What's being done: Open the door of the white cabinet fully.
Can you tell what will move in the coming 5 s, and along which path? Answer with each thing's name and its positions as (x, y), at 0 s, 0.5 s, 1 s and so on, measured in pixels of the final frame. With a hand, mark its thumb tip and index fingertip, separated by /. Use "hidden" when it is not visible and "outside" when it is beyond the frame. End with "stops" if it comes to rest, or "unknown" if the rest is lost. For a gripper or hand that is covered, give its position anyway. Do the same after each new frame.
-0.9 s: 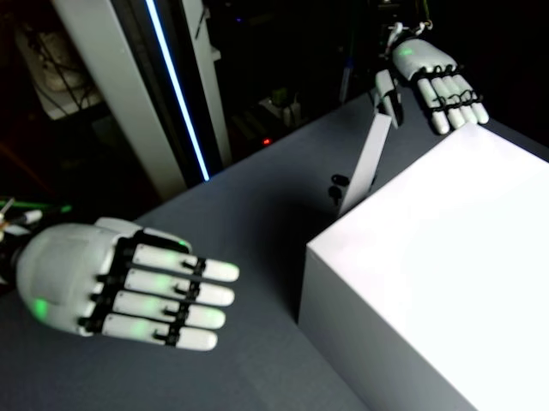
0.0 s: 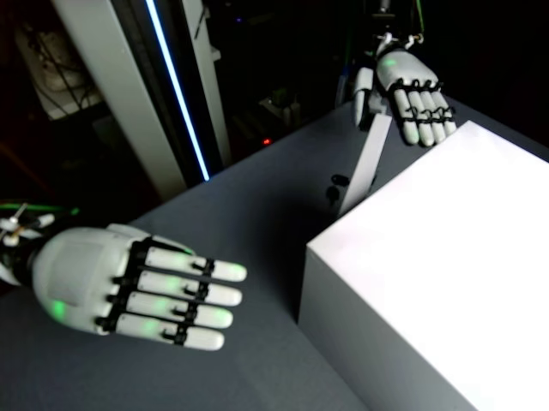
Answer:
white cabinet door: (353, 208) (350, 207) (344, 206) (332, 205) (320, 203) (309, 204) (298, 207) (288, 210) (277, 213) (264, 221) (256, 226)
right robot hand: (358, 125)/(413, 142) (346, 127)/(394, 148) (337, 128)/(377, 154) (330, 129)/(359, 160) (323, 130)/(342, 166) (309, 136)/(322, 173) (295, 142)/(304, 178) (285, 149)/(291, 180) (275, 156)/(277, 181) (256, 164)/(259, 184) (255, 165)/(258, 185)

